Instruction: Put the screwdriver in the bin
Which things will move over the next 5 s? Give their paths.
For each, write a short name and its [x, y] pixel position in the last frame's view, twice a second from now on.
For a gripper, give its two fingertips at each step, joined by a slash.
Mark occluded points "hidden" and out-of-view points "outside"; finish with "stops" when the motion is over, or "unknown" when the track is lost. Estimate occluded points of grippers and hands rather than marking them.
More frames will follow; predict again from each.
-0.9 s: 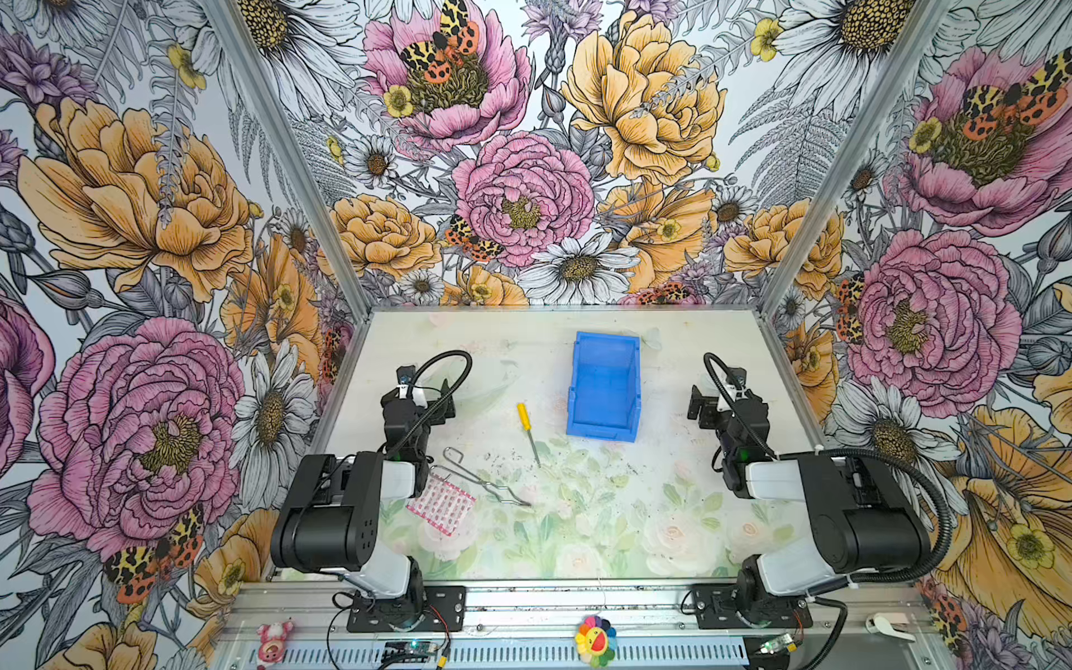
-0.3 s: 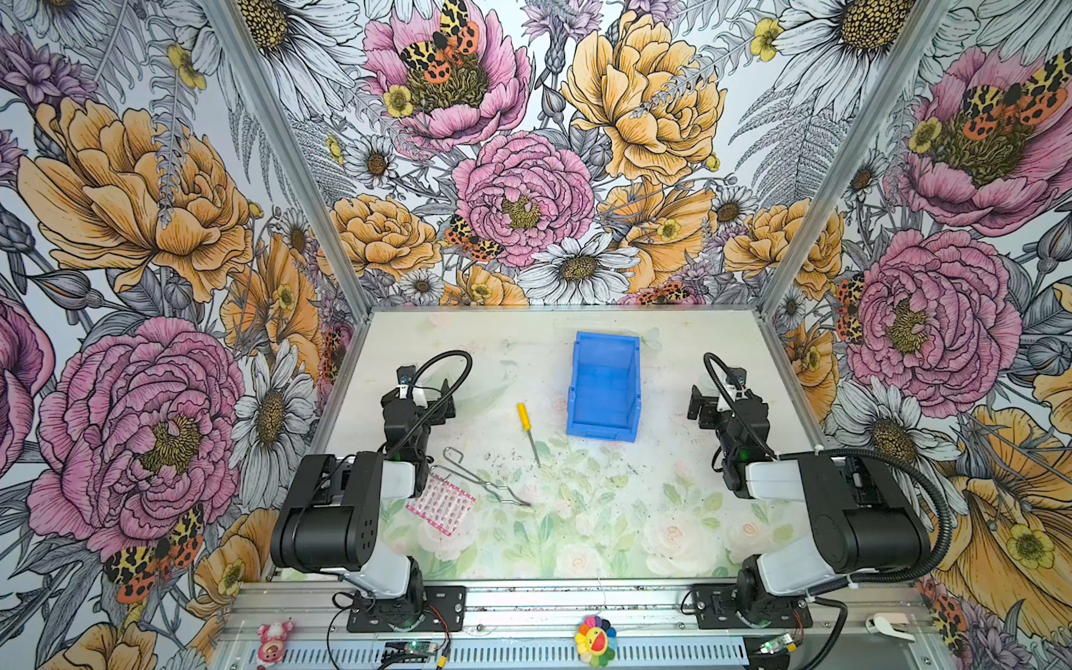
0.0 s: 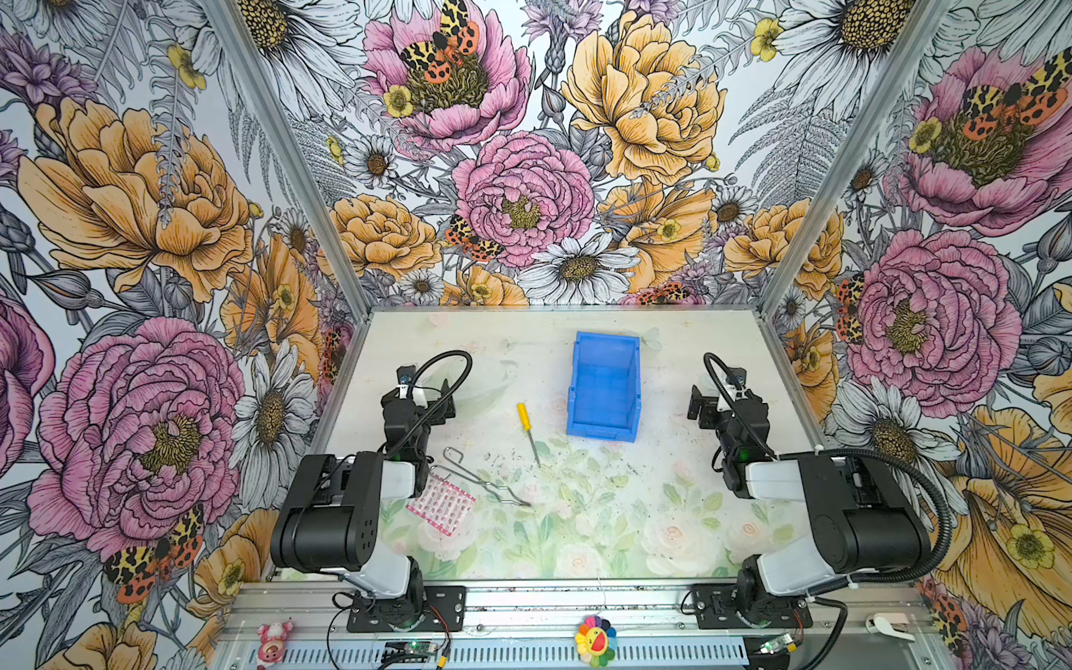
yellow-handled screwdriver: [528, 430] [528, 430] [528, 430] [528, 430] [528, 430] [527, 431] [526, 433] [535, 423] [578, 388] [606, 382] [605, 390]
left gripper: [420, 414]/[431, 414] [422, 402]/[432, 402] [444, 386]/[454, 386] [496, 389]/[514, 389] [514, 400]/[537, 398] [511, 412]/[532, 410] [517, 415]/[530, 414] [528, 404]/[538, 404] [573, 369]/[583, 369] [603, 365]/[613, 365] [600, 374]/[610, 374]
right gripper: [690, 417]/[695, 390] [692, 417]/[697, 390] [676, 390]/[681, 364] [656, 418]/[654, 390] [644, 442]/[634, 415] [638, 452]/[621, 425] [640, 452]/[621, 425] [650, 448]/[633, 420] [666, 445]/[652, 416] [672, 446]/[660, 417] [673, 446]/[661, 417]

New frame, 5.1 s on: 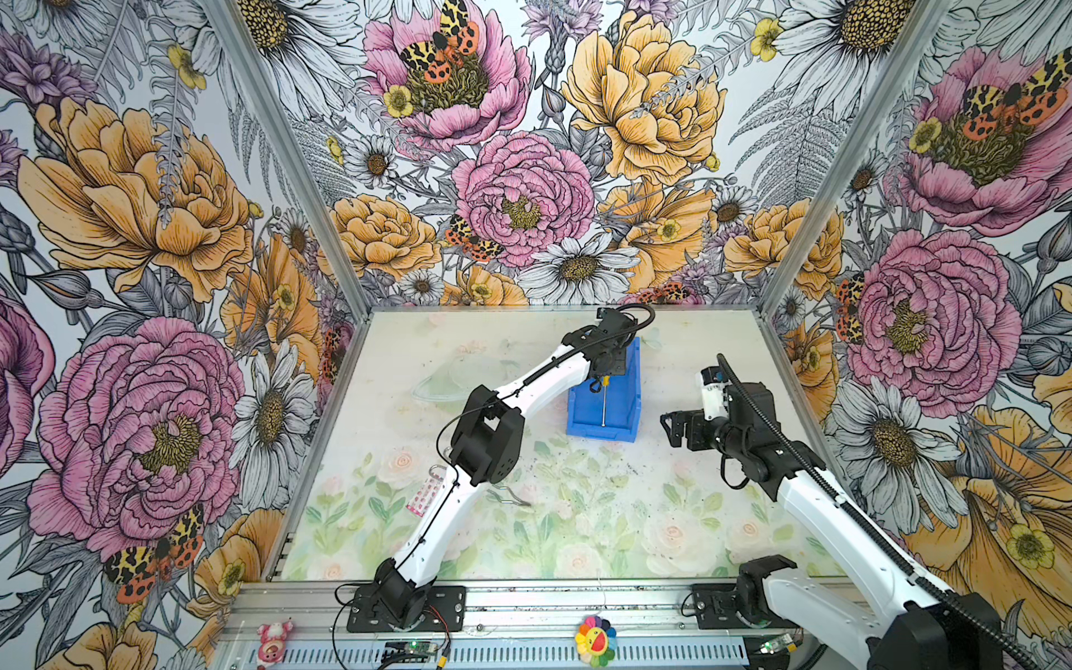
left gripper: [600, 377]/[610, 377] [600, 384]/[610, 384] [599, 385]/[610, 385] [597, 385]/[615, 385] [599, 376]/[619, 376] [570, 389]/[590, 391] [489, 384]/[507, 386] [439, 396]/[453, 396] [402, 407]/[412, 407] [414, 414]/[424, 414] [417, 412]/[427, 412]
right gripper: [673, 446]/[662, 417] [673, 449]/[661, 421] [672, 449]/[660, 422] [672, 450]/[660, 422] [677, 442]/[666, 413] [683, 437]/[674, 407] [701, 428]/[703, 396] [703, 430]/[712, 401] [699, 427]/[705, 400] [708, 422]/[715, 397] [700, 412]/[705, 387]

